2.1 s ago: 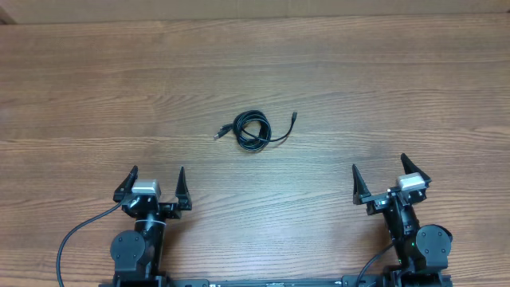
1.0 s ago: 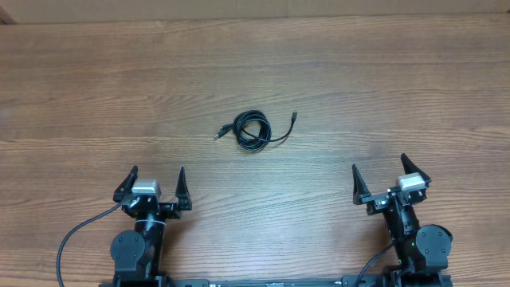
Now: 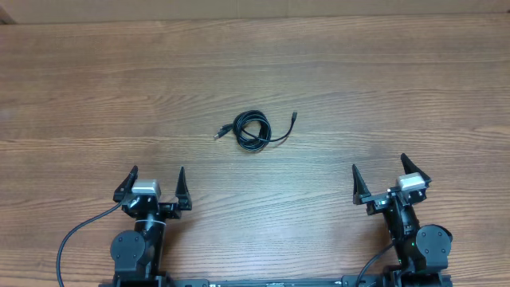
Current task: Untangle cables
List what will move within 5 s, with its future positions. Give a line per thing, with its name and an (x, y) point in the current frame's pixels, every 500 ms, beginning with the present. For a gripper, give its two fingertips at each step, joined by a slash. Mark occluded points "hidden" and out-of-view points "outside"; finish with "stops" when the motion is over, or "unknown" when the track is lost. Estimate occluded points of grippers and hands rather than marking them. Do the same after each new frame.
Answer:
black cable 1: (253, 130) (253, 130) (253, 130) (253, 130) (253, 130) (253, 130) (253, 130) (253, 130) (254, 132) (264, 136) (290, 124)
black cable with silver plug: (255, 131) (255, 131) (255, 131) (255, 131) (255, 131) (255, 131) (255, 131) (255, 131) (256, 133) (267, 138) (294, 126)
black cable 2: (250, 130) (250, 130) (250, 130) (250, 130) (250, 130) (250, 130) (250, 130) (250, 130) (251, 132) (262, 136) (288, 124)
robot's left gripper: (139, 168)/(181, 169) (139, 168)/(181, 169) (138, 167)/(181, 169) (141, 168)/(184, 169) (145, 169)/(186, 170) (154, 157)/(194, 156) (168, 115)/(203, 111) (219, 117)/(247, 121) (232, 132)/(249, 135) (250, 132)/(250, 132) (278, 119)/(278, 119)
robot's right gripper: (356, 165)/(399, 155) (356, 165)/(400, 155) (359, 162)/(404, 153) (366, 163)/(411, 157) (365, 158)/(408, 157) (353, 143)/(391, 143) (342, 139)/(377, 137) (342, 139)/(377, 137) (342, 139)/(377, 136) (342, 137)/(378, 134) (325, 133)/(352, 125)

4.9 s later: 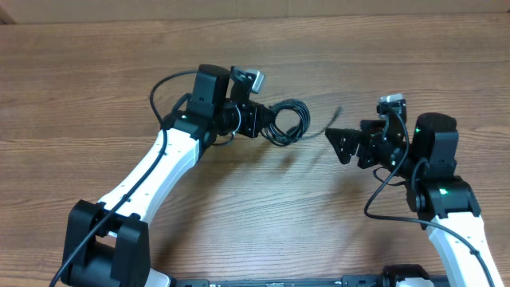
black cable 1: (286, 122) (304, 134) (290, 136) (306, 112) (325, 97) (316, 109) (308, 112) (289, 116) (284, 115) (281, 116) (278, 118)
black cable with silver plug: (291, 124) (307, 138) (292, 140) (303, 130) (320, 109) (308, 125) (297, 133) (276, 143) (268, 148) (269, 150) (269, 152)
black cable 2: (284, 122) (302, 134) (289, 136) (305, 112) (324, 97) (316, 109) (304, 115) (276, 124) (263, 129) (260, 132) (257, 136)
robot's left gripper: (274, 116)/(274, 116) (292, 126)/(292, 126) (286, 126)/(286, 126) (302, 101)/(302, 101) (312, 96)/(312, 96) (311, 99)/(311, 99) (307, 96)/(307, 96) (232, 97)/(232, 97) (207, 107)/(207, 107) (231, 129)/(250, 131) (215, 127)/(237, 127)
robot's right gripper: (328, 132)/(359, 123) (312, 137)/(330, 132) (342, 136)/(343, 136) (317, 135)/(336, 137) (319, 113)/(338, 113) (323, 115)/(339, 120) (329, 131)/(329, 131) (370, 135)/(370, 135) (381, 107)/(384, 109) (329, 122)/(361, 132) (325, 122)/(349, 130)

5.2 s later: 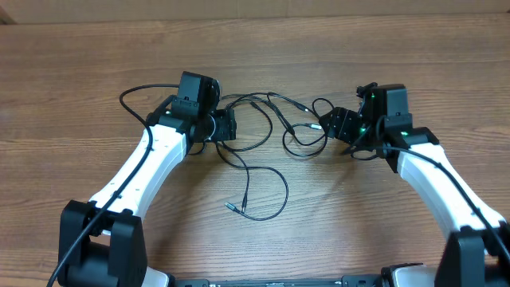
black cable 1: (277, 119) (277, 119) (304, 124) (335, 132) (372, 146) (396, 152) (408, 146) (414, 144) stops
black cable with silver plug: (269, 153) (269, 153) (272, 157) (276, 161) (266, 162) (261, 161) (267, 161) stops
black cable 2: (256, 137) (256, 137) (256, 136) (257, 136) (248, 138) (243, 139) (246, 137) stops
robot's left gripper: (213, 128)/(235, 126) (216, 123)/(240, 121) (216, 132)/(232, 131) (216, 141)/(216, 141) (188, 148)/(189, 148) (184, 149)/(184, 149) (209, 145)/(210, 144) stops
robot's right gripper: (322, 121)/(343, 128) (327, 128)/(331, 129) (344, 152)/(344, 152) (425, 105)/(425, 105) outside outside (504, 88)/outside (406, 111)/(436, 137) (364, 130)/(386, 147) (364, 138)/(380, 153) (366, 147)/(374, 155)

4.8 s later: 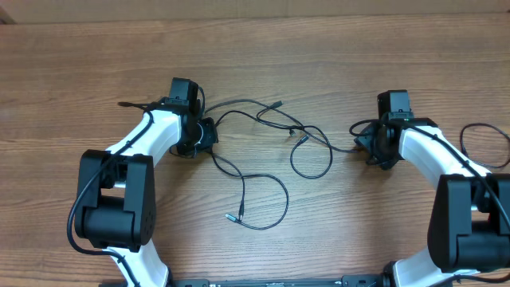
black cable 1: (414, 144) (414, 147) (414, 150) (431, 154) (453, 160) (470, 163) (467, 156) (466, 151) stops
black cable with silver plug: (270, 160) (270, 160) (272, 163) (275, 162) (278, 161) (282, 160) (287, 159) stops
black cable 2: (248, 136) (248, 136) (249, 138) (254, 139) (262, 141) (269, 141) (269, 134) stops
robot's left gripper: (211, 145)/(212, 145) (211, 145)/(212, 145) (212, 146)/(212, 146) (210, 149)/(210, 149) (209, 148)/(210, 148) (222, 132)/(222, 132) (252, 116)/(252, 116) (226, 126)/(226, 126) (209, 125)/(210, 125) stops
robot's right gripper: (363, 142)/(378, 157) (368, 154)/(373, 159) (374, 160)/(374, 160) (440, 140)/(440, 140) (508, 124)/(508, 124) (491, 124)/outside (390, 89)/(419, 108) (316, 111)/(344, 111) (277, 145)/(300, 132) (275, 144)/(293, 132) (288, 149)/(288, 148)

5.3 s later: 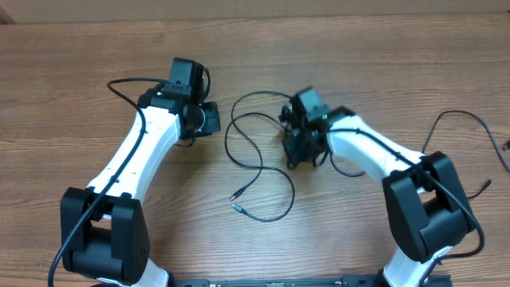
black cable with silver plug: (290, 158) (299, 157) (308, 156) (308, 156) (308, 156) (301, 152) (295, 148) (295, 148) (296, 147) (298, 144) (373, 99)
black cable 2: (269, 132) (279, 116) (290, 100) (288, 97) (288, 97) (307, 116) (322, 132) (319, 132) (318, 132) (316, 129) (310, 123)
robot's left gripper: (208, 126)/(209, 126) (210, 126)/(211, 125) (225, 111)/(241, 108) (261, 104)/(283, 109) (272, 120)/(281, 122) (258, 121)/(258, 121) (267, 115)/(267, 115) (267, 115)/(267, 115) (267, 115)/(267, 115) (259, 115)/(259, 115) (239, 121)/(240, 121)
robot's right gripper: (292, 148)/(292, 148) (322, 21)/(322, 21) outside outside outside (402, 15)/(402, 15) (362, 53)/(400, 76) (308, 69)/(335, 97) (315, 75)/(322, 85) (343, 80)/(343, 80) (451, 44)/(451, 44)

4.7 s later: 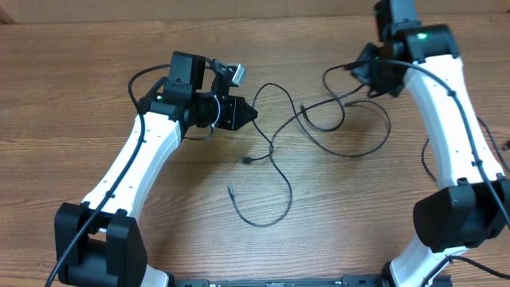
black cable with silver plug: (300, 143) (422, 70) (446, 134) (455, 153) (461, 169) (458, 170) stops
black cable 2: (315, 127) (307, 120) (299, 132) (290, 127) (288, 123) (308, 122) stops
robot's left gripper: (255, 114)/(255, 114) (222, 122)/(222, 122) (202, 123)/(202, 123) (193, 127)/(193, 127) (226, 114)/(226, 114) (267, 111)/(270, 111) (247, 110)/(267, 114) (216, 115)/(238, 114) stops
robot's right gripper: (370, 79)/(370, 79) outside outside outside outside (499, 51)/outside (386, 72)/(426, 88) (331, 103)/(364, 109) (320, 122)/(342, 124) (326, 114)/(345, 116) (320, 122)/(336, 121)

